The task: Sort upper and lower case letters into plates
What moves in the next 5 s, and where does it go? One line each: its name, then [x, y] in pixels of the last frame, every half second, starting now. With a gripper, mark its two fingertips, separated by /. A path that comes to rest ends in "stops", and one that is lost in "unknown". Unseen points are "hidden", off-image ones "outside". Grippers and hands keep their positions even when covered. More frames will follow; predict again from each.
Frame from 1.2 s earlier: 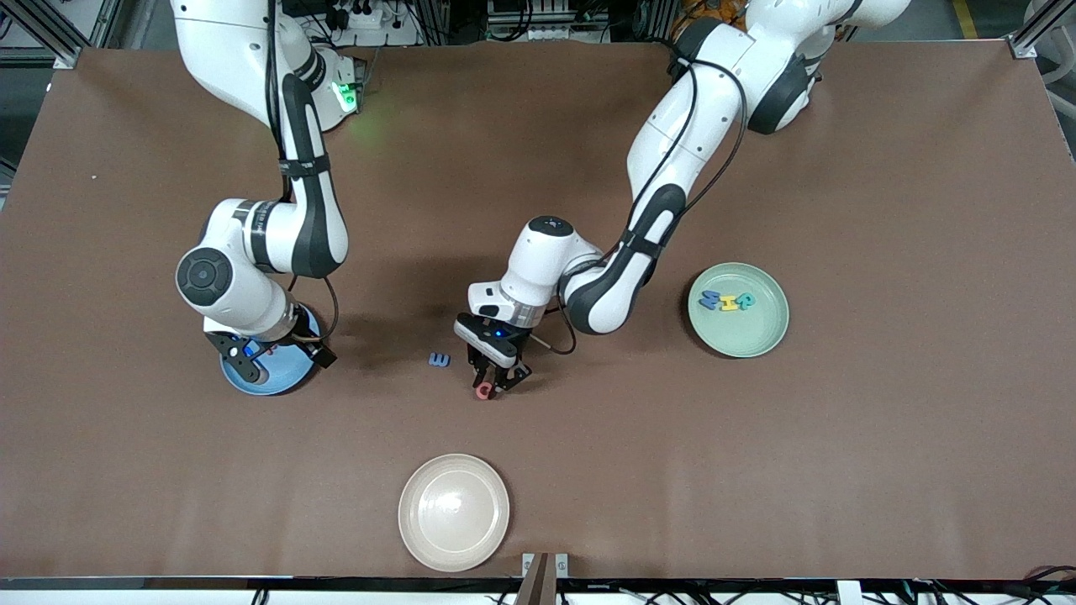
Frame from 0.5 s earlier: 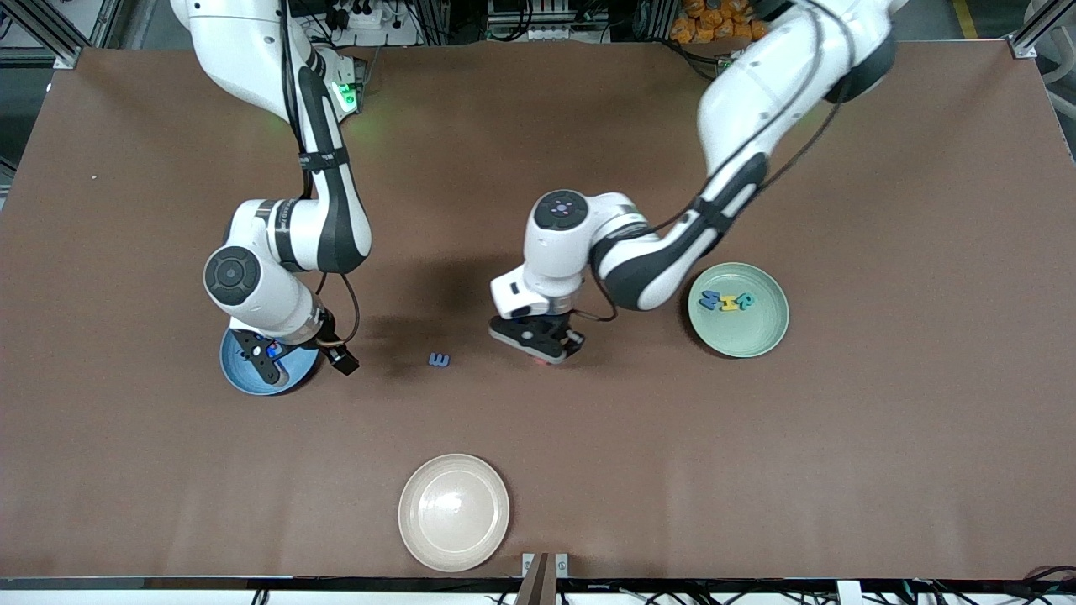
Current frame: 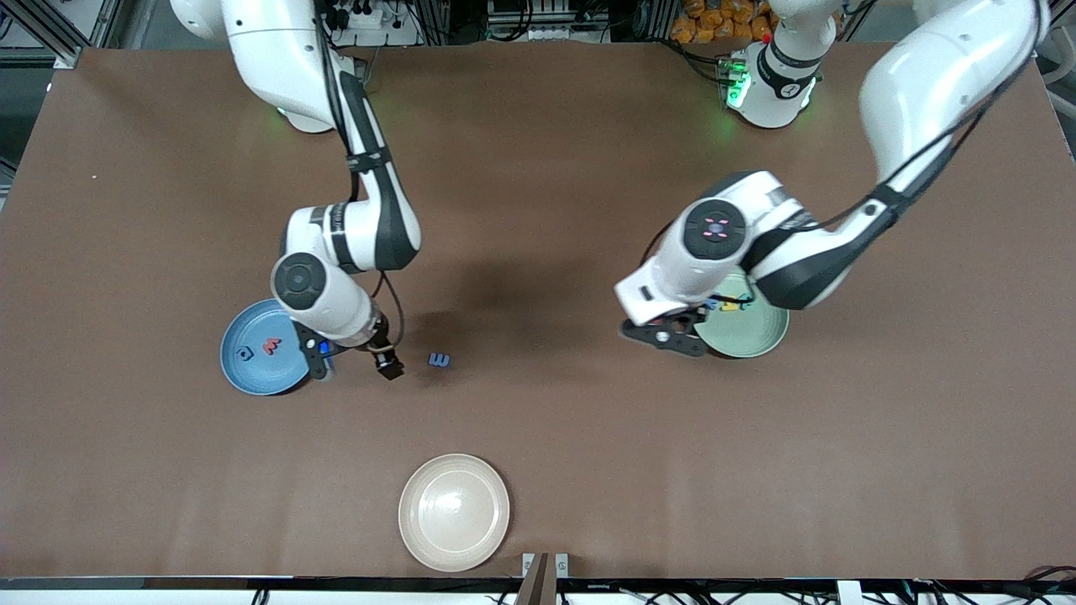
robot's left gripper: [649, 314]/[666, 319] [718, 305]/[735, 309] [738, 303]/[755, 305] [748, 323]/[768, 326] [742, 329]/[787, 336] [750, 340]/[797, 348] [768, 342]/[818, 353] [788, 331]/[843, 339] [827, 294]/[890, 296] [859, 253]/[924, 252] [858, 237]/[923, 237]
robot's right gripper: [385, 326]/[401, 367] [412, 335]/[423, 376] [429, 336]/[435, 377] [443, 343]/[447, 384] [442, 343]/[446, 385] [442, 345]/[446, 383] [443, 360]/[445, 376] [422, 356]/[426, 372] [371, 351]/[376, 363] [318, 340]/[324, 351] [259, 332]/[268, 343]

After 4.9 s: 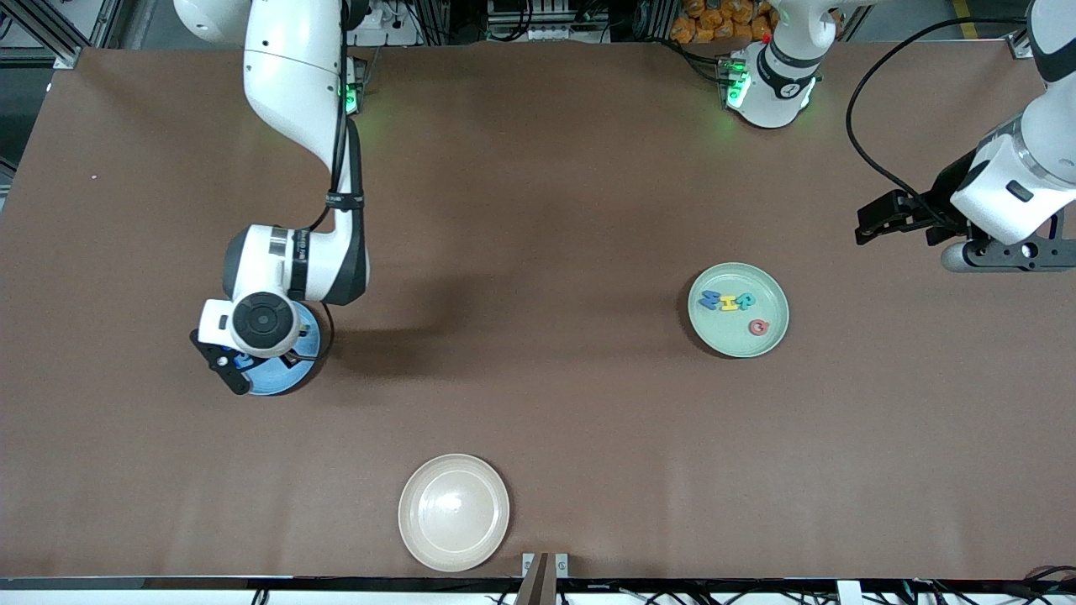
robot's left gripper: [860, 240]/[925, 240] [850, 234]/[916, 236] [850, 234]/[916, 236] [850, 234]/[915, 236] [850, 235]/[915, 236] [852, 235]/[918, 236] [854, 235]/[920, 236] [860, 236]/[927, 237] [866, 235]/[937, 240] [869, 236]/[941, 240] [886, 238]/[958, 241]
robot's right gripper: [268, 332]/[277, 343] [243, 332]/[269, 361] [195, 342]/[234, 370] [209, 343]/[248, 368] [181, 334]/[225, 352] [201, 306]/[248, 317] [215, 284]/[262, 293] [158, 275]/[212, 281] [101, 247]/[165, 249] [88, 237]/[154, 238] [88, 237]/[154, 238]

